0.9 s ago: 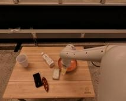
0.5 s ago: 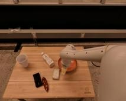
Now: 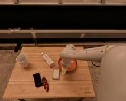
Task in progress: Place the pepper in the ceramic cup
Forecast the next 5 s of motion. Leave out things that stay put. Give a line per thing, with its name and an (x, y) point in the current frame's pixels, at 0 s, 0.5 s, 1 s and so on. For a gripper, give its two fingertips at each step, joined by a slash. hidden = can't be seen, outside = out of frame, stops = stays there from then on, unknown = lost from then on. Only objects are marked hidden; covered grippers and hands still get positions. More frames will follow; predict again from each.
dark red pepper: (45, 84) (45, 84) (45, 84) (45, 84) (45, 84) (45, 84) (45, 84) (45, 84) (45, 84) (47, 84) (49, 81)
robot's right gripper: (62, 74)/(66, 63) (62, 74)/(66, 63) (62, 74)/(66, 63) (62, 74)/(66, 63) (61, 76)/(65, 64) (51, 84)/(56, 69) (43, 87)/(48, 72) (40, 89)/(45, 75) (39, 90)/(44, 76) (42, 85)/(45, 78) (45, 80)/(46, 79)

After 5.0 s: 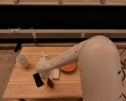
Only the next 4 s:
dark red pepper: (49, 81) (46, 74) (39, 66) (29, 59) (21, 54) (18, 53) (18, 54) (18, 55) (21, 58)
robot's right gripper: (45, 80)/(46, 79) (43, 74)/(43, 73) (34, 65)/(34, 64) (24, 58)/(24, 57) (15, 53)/(15, 52) (11, 52)/(11, 52) (13, 57)/(12, 50) (12, 61)/(12, 47) (14, 61)/(13, 48)

